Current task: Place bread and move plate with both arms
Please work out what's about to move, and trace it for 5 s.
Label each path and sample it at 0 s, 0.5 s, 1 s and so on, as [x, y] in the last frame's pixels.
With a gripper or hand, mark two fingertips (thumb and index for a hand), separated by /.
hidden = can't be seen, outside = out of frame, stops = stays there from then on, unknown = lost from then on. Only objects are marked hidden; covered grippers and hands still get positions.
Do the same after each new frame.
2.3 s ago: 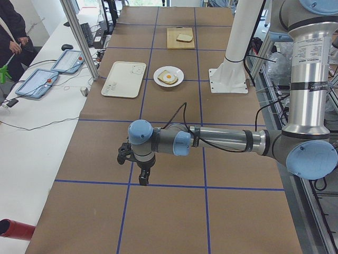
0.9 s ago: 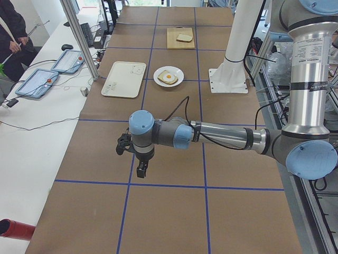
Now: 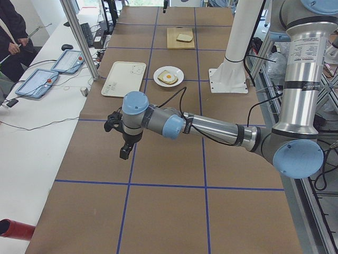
bread slice: [184, 38] [184, 38] [184, 38] [184, 38] [184, 38] [185, 38] [187, 39] [187, 38] [185, 35] [178, 34] [169, 36]
hand on the left: [17, 46]/[20, 50] [16, 44]/[19, 48] [15, 41]/[18, 45] [14, 39]/[16, 42] [12, 36]/[14, 39] [12, 36]/[14, 39] [12, 36]/[14, 40] [12, 37]/[15, 40] [14, 37]/[16, 41] [12, 39]/[15, 42] [10, 42]/[12, 44]
hand on the right: [22, 42]/[25, 45] [18, 41]/[23, 44] [15, 39]/[21, 43] [8, 33]/[12, 36] [1, 26]/[2, 28] [3, 28]/[5, 30] [4, 29]/[8, 32] [5, 31]/[10, 34] [6, 32]/[10, 35] [9, 33]/[13, 36] [13, 33]/[17, 37]
robot's right gripper: [164, 14]/[164, 11] [173, 23]/[174, 21] [179, 31]/[180, 29] [180, 36]/[181, 34] [181, 38]/[181, 35] [181, 38]/[181, 37] [182, 38]/[182, 38] [181, 36]/[181, 36] [179, 31]/[179, 31] [174, 28]/[174, 28] [163, 29]/[163, 29]

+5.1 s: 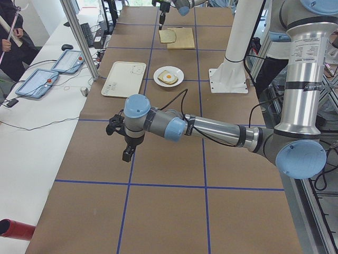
bread slice: [167, 36] [168, 51] [168, 65] [168, 68] [168, 71] stops
hand on the right: [14, 33]/[18, 37] [22, 37]/[24, 40] [28, 41]/[30, 43] stops
robot's left gripper: [129, 159]/[137, 143] [128, 160]/[137, 144] [128, 160]/[137, 144] [128, 160]/[137, 144] [128, 160]/[136, 144] [127, 158]/[136, 142] [123, 148]/[131, 132] [132, 120]/[137, 105] [149, 99]/[151, 86] [156, 100]/[157, 87] [166, 92]/[166, 83]
robot's right gripper: [161, 31]/[161, 31] [158, 48]/[158, 48] [165, 60]/[165, 60] [166, 66]/[166, 66] [166, 66]/[166, 66] [161, 61]/[163, 59] [152, 41]/[154, 35] [153, 18]/[152, 12] [166, 3]/outside [172, 1]/outside [172, 1]/outside

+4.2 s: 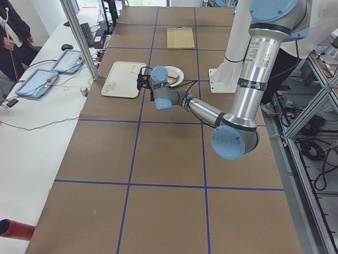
bread slice: [169, 73] [169, 73] [169, 73] [169, 73] [169, 73] [169, 73] [169, 70] [165, 65] [155, 62] [138, 65] [127, 68]
white plate with egg toast: [168, 77] [168, 77] [168, 77] [168, 77] [168, 77] [168, 76] [169, 73] [165, 68] [156, 65] [139, 69] [128, 72]
robot's left gripper: [153, 98]/[154, 84] [158, 98]/[158, 86] [169, 89]/[169, 82] [172, 87]/[173, 82] [172, 87]/[172, 83] [173, 86]/[173, 82] [174, 82]/[174, 81] [172, 75]/[172, 75] [161, 71]/[161, 71] [143, 74]/[143, 73] [134, 78]/[134, 78]

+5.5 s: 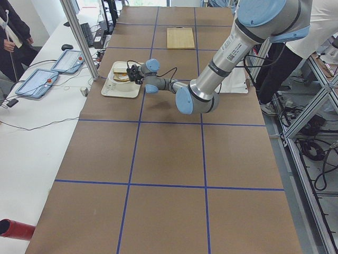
hand on the right: [28, 41]/[31, 44] [28, 41]/[31, 44] [28, 41]/[31, 44] [28, 41]/[31, 44] [24, 40]/[26, 43] [8, 33]/[9, 38] stops
robot's left gripper: [133, 80]/[131, 76] [139, 85]/[136, 73] [133, 98]/[136, 86] [116, 129]/[126, 118] [123, 165]/[133, 150] [141, 183]/[148, 164] [139, 181]/[146, 162] [140, 183]/[147, 164] [140, 184]/[148, 165] [143, 185]/[150, 167] [144, 186]/[151, 167]

